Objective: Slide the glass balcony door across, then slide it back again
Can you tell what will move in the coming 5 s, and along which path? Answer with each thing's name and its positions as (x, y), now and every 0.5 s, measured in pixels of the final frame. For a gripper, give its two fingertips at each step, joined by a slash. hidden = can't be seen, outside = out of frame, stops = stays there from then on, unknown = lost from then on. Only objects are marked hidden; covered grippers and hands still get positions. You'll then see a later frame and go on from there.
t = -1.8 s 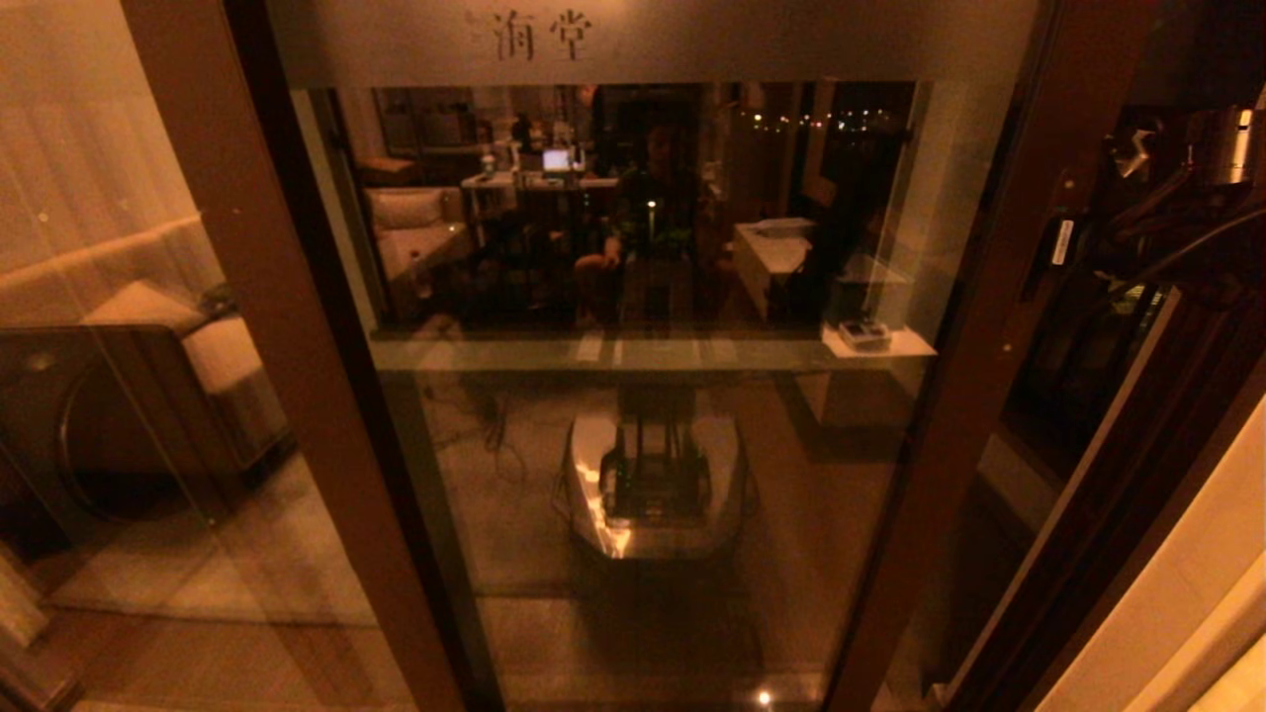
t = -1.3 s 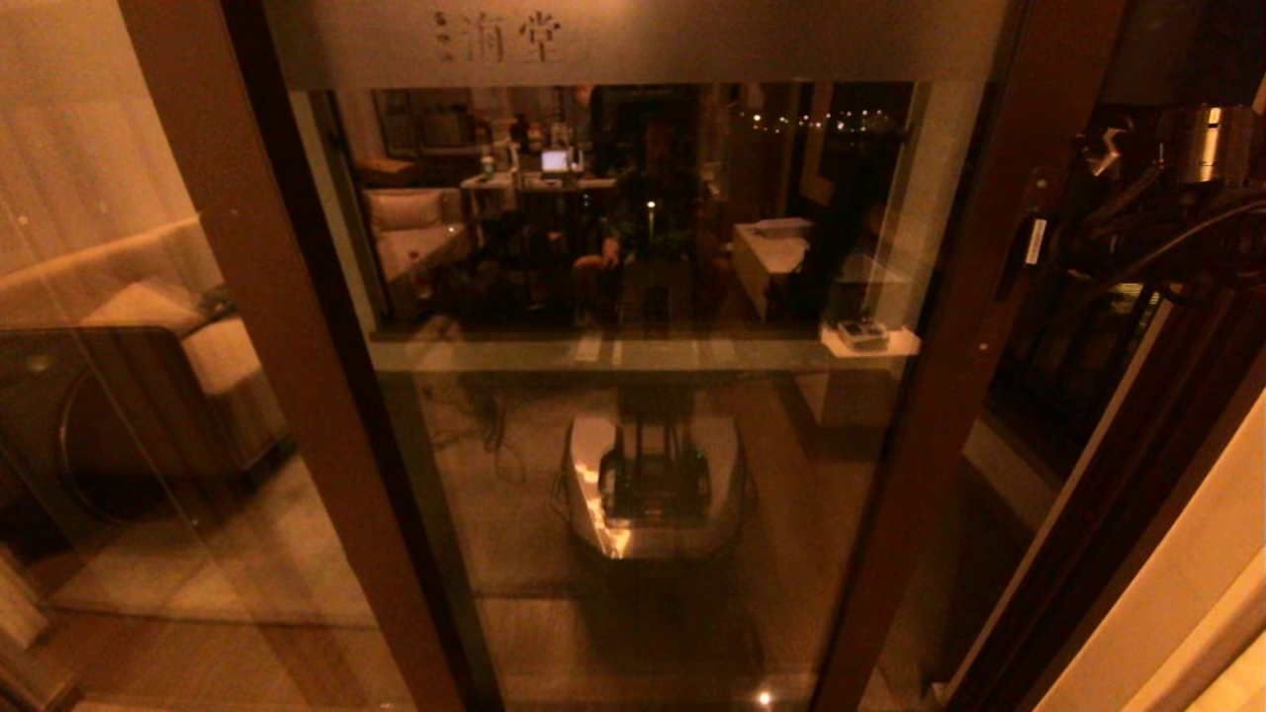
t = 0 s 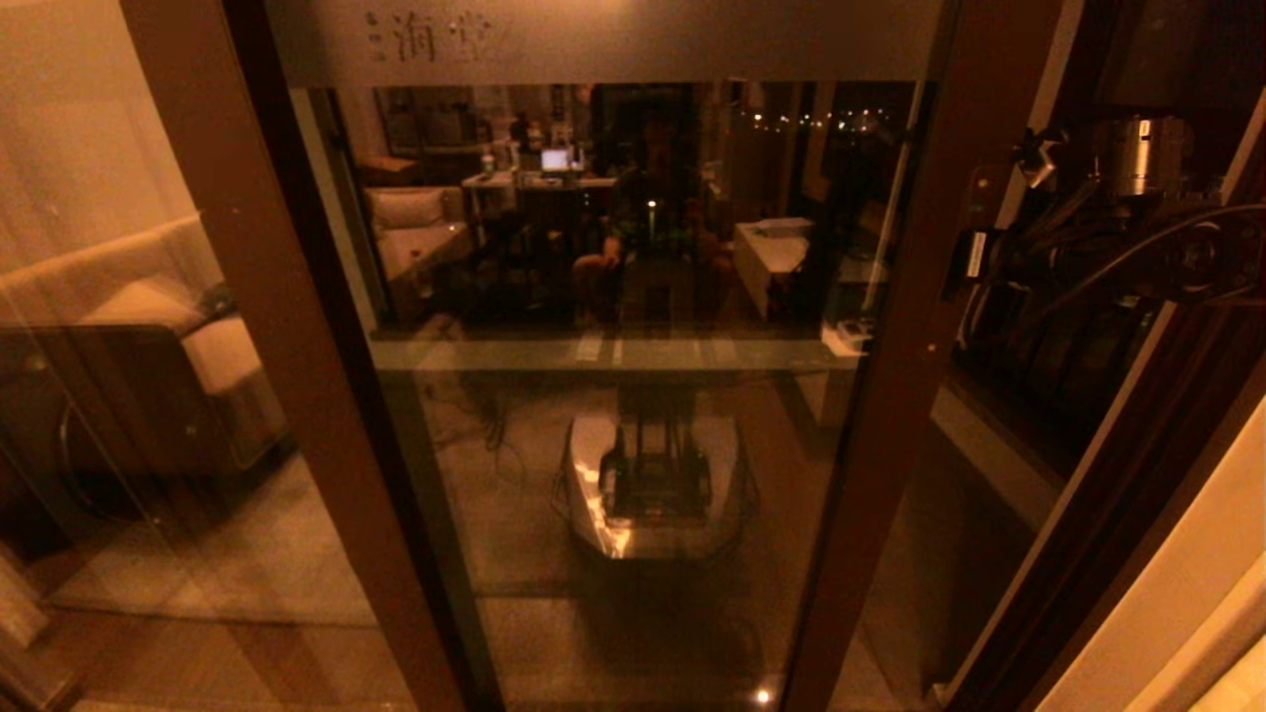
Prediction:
brown-framed sliding glass door: (582, 338) (574, 338) (546, 340) (529, 340) (517, 340) (492, 342) (462, 343) (439, 344) (432, 345) (420, 346) (404, 347)
robot's right gripper: (909, 248)/(912, 249) (894, 251)/(896, 251) (877, 255)/(879, 255) (860, 244)/(862, 244) (841, 243)/(843, 243) (818, 240)/(821, 240) (797, 230)/(799, 230) (771, 241)/(773, 241) (753, 241)/(755, 241) (740, 247)/(742, 247) (725, 246)/(727, 246)

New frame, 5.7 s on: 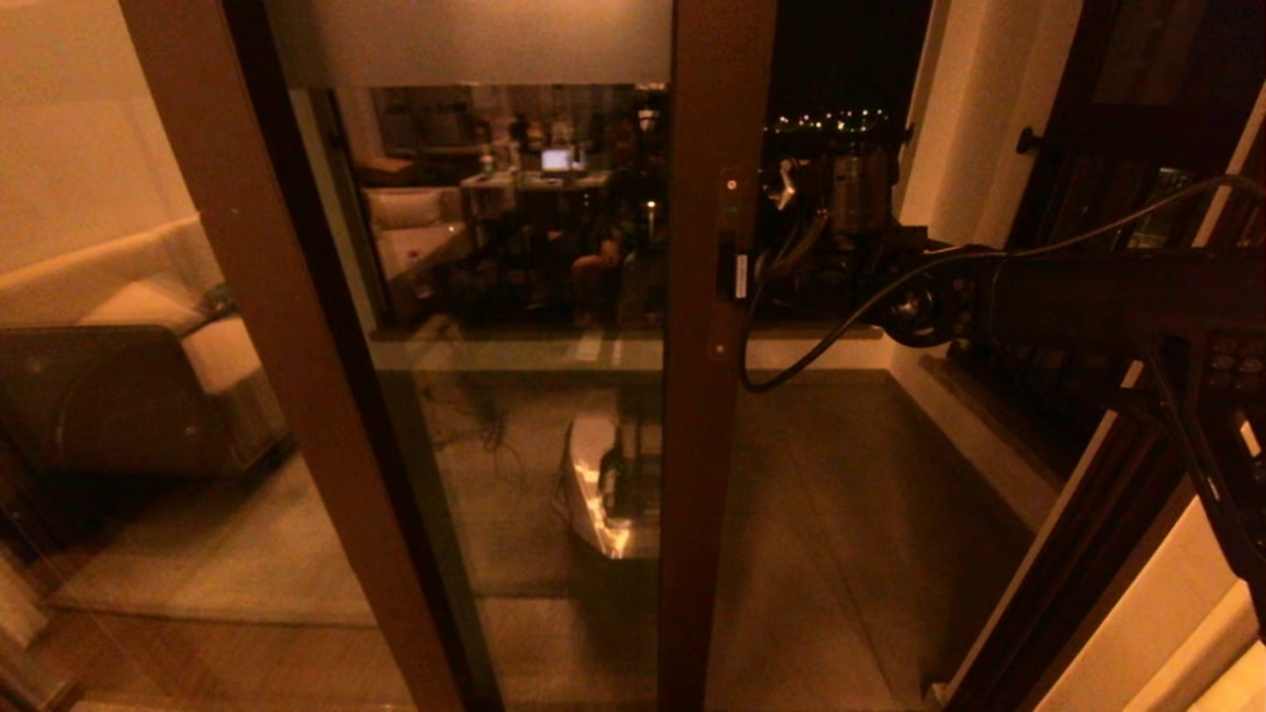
brown-framed sliding glass door: (384, 348) (349, 351) (331, 353) (317, 354) (303, 356) stops
robot's left gripper: outside outside outside outside outside outside outside outside outside outside (127, 284)/(131, 285)
robot's right gripper: (690, 257)/(692, 257) (655, 271)/(657, 271) (636, 284)/(639, 284) (722, 281)/(725, 281) (1006, 278)/(1011, 278) outside outside outside outside stops

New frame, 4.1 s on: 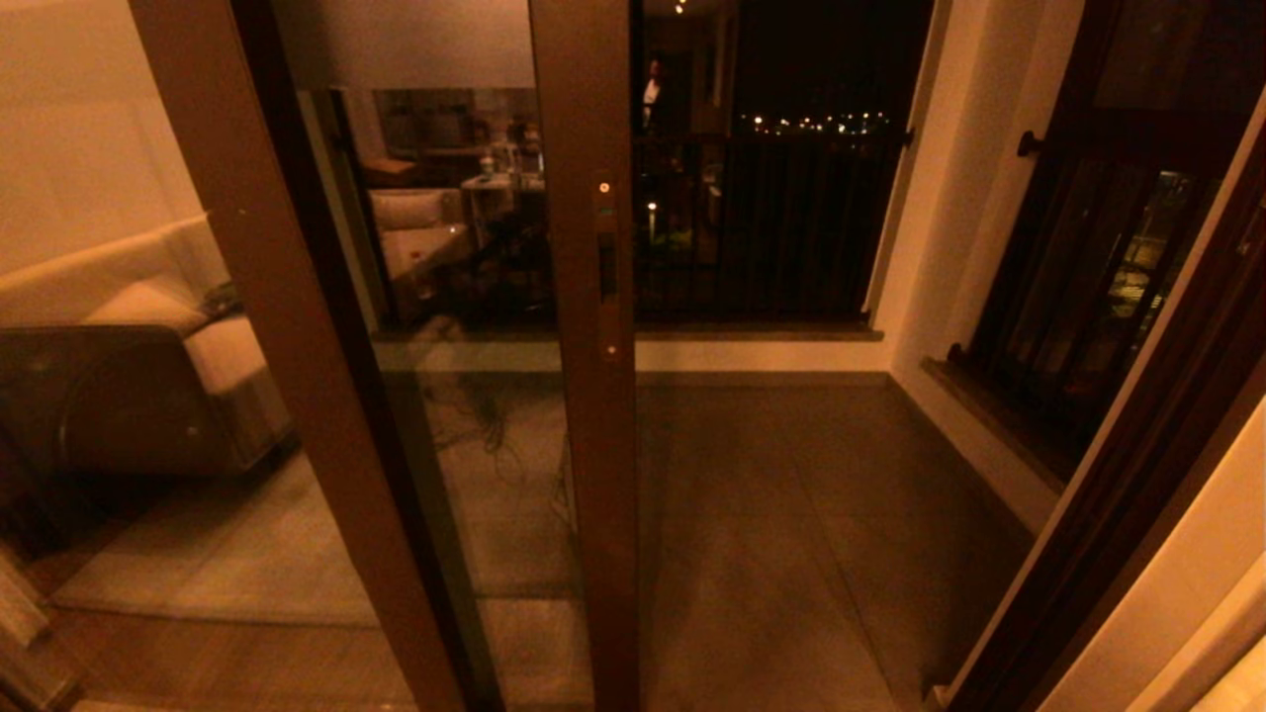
robot's left gripper: outside outside (273, 237)/(277, 238) (578, 171)/(581, 171) (679, 205)/(682, 206) (702, 214)/(705, 215) (672, 226)/(675, 226) (639, 225)/(641, 225) (629, 224)/(632, 224) (616, 221)/(619, 222) (607, 212)/(610, 213)

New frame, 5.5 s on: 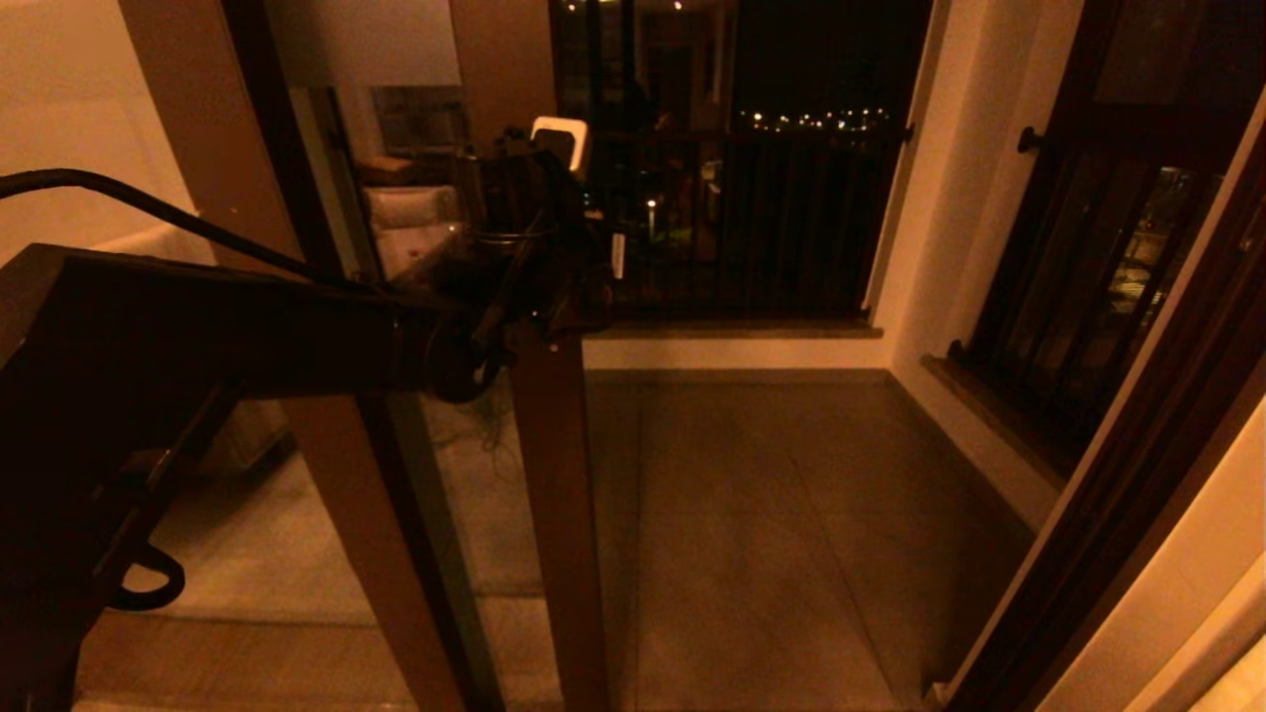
brown-framed sliding glass door: (263, 362) (250, 365) (235, 367) (221, 370) (212, 372) (204, 374) (199, 375) stops
robot's left gripper: (584, 198)/(587, 199) (554, 194)/(557, 195) (528, 191)/(531, 191) (495, 181)/(498, 181) (480, 183)/(483, 183) (455, 186)/(458, 186) (443, 184)/(446, 185) (440, 183)/(443, 183) (429, 193)/(432, 193) (235, 222)/(240, 223) outside

